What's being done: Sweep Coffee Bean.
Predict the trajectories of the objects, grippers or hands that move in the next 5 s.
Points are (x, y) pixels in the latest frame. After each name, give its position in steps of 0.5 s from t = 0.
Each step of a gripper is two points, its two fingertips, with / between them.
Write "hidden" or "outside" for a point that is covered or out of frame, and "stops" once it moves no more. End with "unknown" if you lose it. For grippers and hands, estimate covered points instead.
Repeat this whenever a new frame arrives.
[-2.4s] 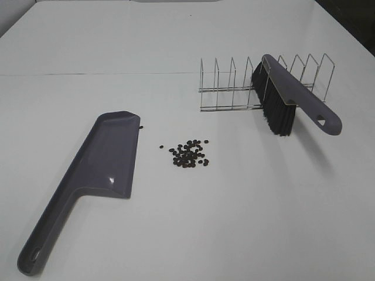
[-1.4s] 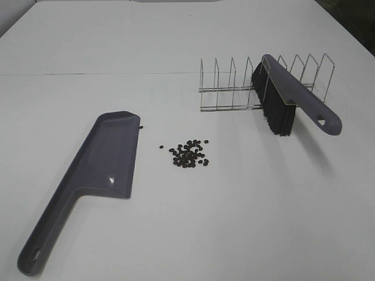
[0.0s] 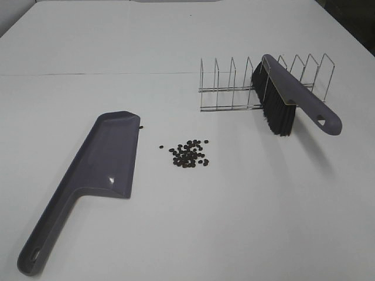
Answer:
single coffee bean: (141, 127) (141, 127) (141, 127) (141, 127) (141, 127) (141, 127) (141, 127) (141, 127) (141, 127) (140, 110) (131, 90)
left gripper: outside outside outside outside outside outside (46, 208)/(0, 200) (63, 219)/(2, 212) (66, 221)/(14, 213) (70, 221)/(28, 214) (61, 219)/(40, 212)

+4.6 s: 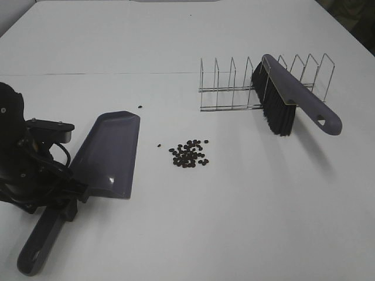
grey dustpan: (89, 177) (88, 177) (87, 175) (82, 173) (79, 170) (77, 168) (76, 170) (74, 173) stops
single coffee bean: (140, 107) (130, 89) (125, 85) stops
left gripper: (71, 221)/(31, 214) (62, 218)/(41, 212) (61, 216)/(41, 210) (55, 213)/(34, 207) (50, 209)/(29, 203) (46, 207)/(25, 200) (45, 208)/(24, 201) (44, 210)/(21, 203) stops
right gripper: outside outside outside outside outside outside outside (276, 62)/(315, 66) (272, 78)/(306, 77) (269, 102)/(302, 97) (272, 105)/(299, 100)

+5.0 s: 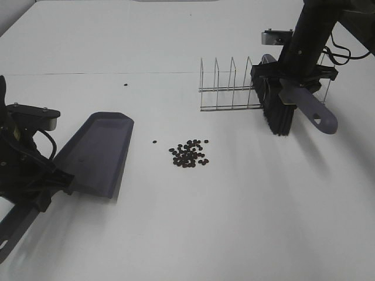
grey dustpan: (73, 174) (73, 174) (75, 174) (78, 175) (83, 177) (85, 177) stops
grey brush with black bristles: (288, 96) (289, 95) (300, 104) (312, 116) (320, 118) (285, 139) (225, 157) (177, 155) (133, 150) (146, 131) (205, 131)
pile of coffee beans: (188, 154) (188, 154) (188, 154) (188, 154) (188, 154) (188, 154) (185, 155) (146, 159) (102, 163) (89, 164) (89, 164)
left gripper: (43, 211)/(21, 204) (43, 211)/(21, 204) (46, 212)/(24, 205) (50, 215)/(28, 208) (53, 217)/(33, 209) stops
right gripper: (272, 105)/(299, 100) (278, 106)/(297, 101) (289, 116)/(309, 110) (298, 130)/(321, 123) (306, 133)/(330, 126) (275, 151)/(295, 144) (219, 171)/(237, 162) (168, 169)/(189, 161) (122, 163)/(146, 158) (134, 141)/(157, 135) (193, 141)/(215, 132)

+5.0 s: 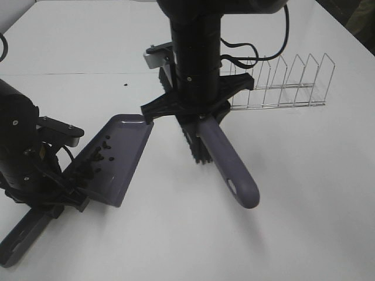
grey brush with black bristles: (205, 131) (246, 132) (238, 161) (212, 153) (207, 140) (202, 126) (223, 120) (267, 121) (311, 121) (320, 118) (311, 103)
right gripper: (193, 141)/(215, 132) (235, 145)/(256, 136) (226, 169)/(246, 161) (200, 165)/(222, 157) (194, 152)/(217, 145) (188, 140)/(212, 132) (210, 135)/(234, 127) (255, 136)/(278, 128) (301, 137)/(323, 129) (311, 133)/(333, 125) (301, 116)/(322, 110)

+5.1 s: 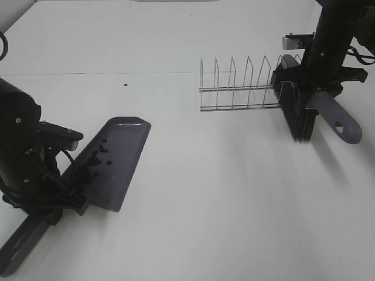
grey dustpan: (84, 182) (84, 182) (84, 182) (84, 182) (86, 183) (97, 173) (106, 166) stops
grey brush with black bristles: (309, 101) (304, 92) (301, 89) (300, 90) (305, 98) stops
pile of coffee beans: (87, 168) (87, 168) (87, 168) (87, 168) (88, 169) (98, 162) (105, 157) stops
left gripper: (53, 225)/(32, 216) (53, 225)/(32, 216) (53, 225)/(32, 216) (54, 225)/(32, 216) (57, 227)/(36, 220) (72, 215)/(50, 209) (86, 207)/(59, 201) (93, 204)/(53, 197) (65, 183)/(26, 177) outside outside
right gripper: (299, 114)/(321, 108) (294, 103)/(315, 97) (291, 100)/(312, 95) (289, 101)/(310, 96) (279, 98)/(313, 96) (282, 76)/(317, 78) (287, 59)/(323, 64) (311, 57)/(346, 63) (346, 57)/(374, 63) outside outside

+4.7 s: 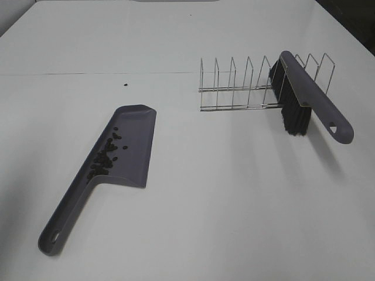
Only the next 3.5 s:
single coffee bean: (125, 85) (125, 85) (117, 79) stops

